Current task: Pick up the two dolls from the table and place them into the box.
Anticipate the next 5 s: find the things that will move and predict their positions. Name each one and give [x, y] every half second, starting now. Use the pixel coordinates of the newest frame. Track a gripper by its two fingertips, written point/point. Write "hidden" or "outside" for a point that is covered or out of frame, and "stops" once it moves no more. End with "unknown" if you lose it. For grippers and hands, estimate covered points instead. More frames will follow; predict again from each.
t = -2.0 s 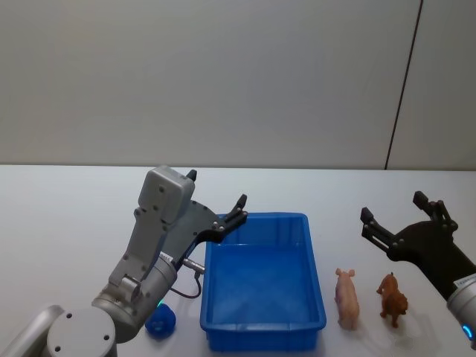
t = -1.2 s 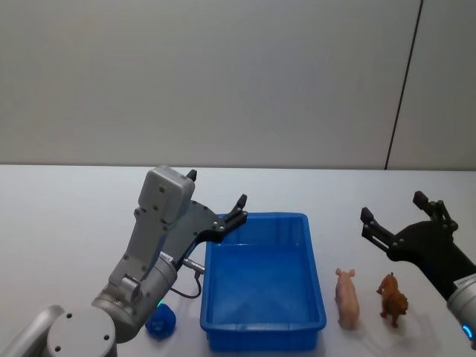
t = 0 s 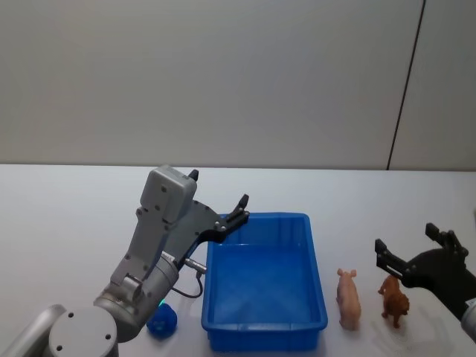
brown toy lion: [393, 300] [393, 300] [393, 300] [392, 297] [390, 283] [389, 269] [371, 247] [326, 231] [288, 252] [272, 288] [262, 310]
robot's right gripper: [376, 244]/[423, 227] [387, 277]/[432, 259] [382, 299]/[426, 279] [377, 306]/[419, 287] [380, 306]/[407, 294] [381, 291]/[399, 283] [364, 251]/[383, 241] [307, 239]/[325, 226] [271, 257]/[294, 239] [276, 259]/[315, 231] [315, 265]/[357, 242]

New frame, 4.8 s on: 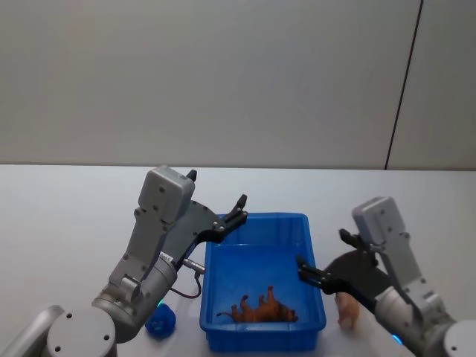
pink toy pig: [347, 299] [347, 299] [347, 299] [347, 299] [347, 296] [348, 278] [343, 236] [305, 231] [284, 279] stops
robot's right gripper: [299, 258]/[340, 234] [328, 279]/[370, 257] [331, 302]/[371, 280] [328, 308]/[365, 289] [336, 308]/[355, 298] [340, 291]/[356, 284] [330, 250]/[347, 241] [294, 248]/[310, 238] [271, 260]/[302, 240] [288, 246]/[329, 222] [321, 247]/[363, 224]

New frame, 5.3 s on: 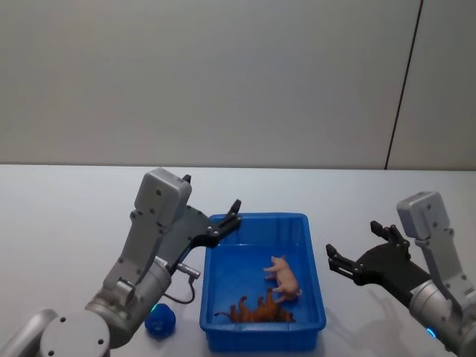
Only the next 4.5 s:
round blue toy: [160, 321] [160, 321] [160, 321] [160, 321] [161, 321] [163, 321] [166, 298] [180, 266] [230, 226] [254, 271]
robot's left gripper: [186, 181]/[232, 205] [154, 215]/[202, 235] [135, 259]/[182, 275] [131, 289]/[175, 305] [136, 304]/[176, 320] [149, 316]/[171, 326] [153, 309]/[164, 315] [168, 258]/[177, 263] [223, 219]/[231, 225] [237, 203]/[263, 222]

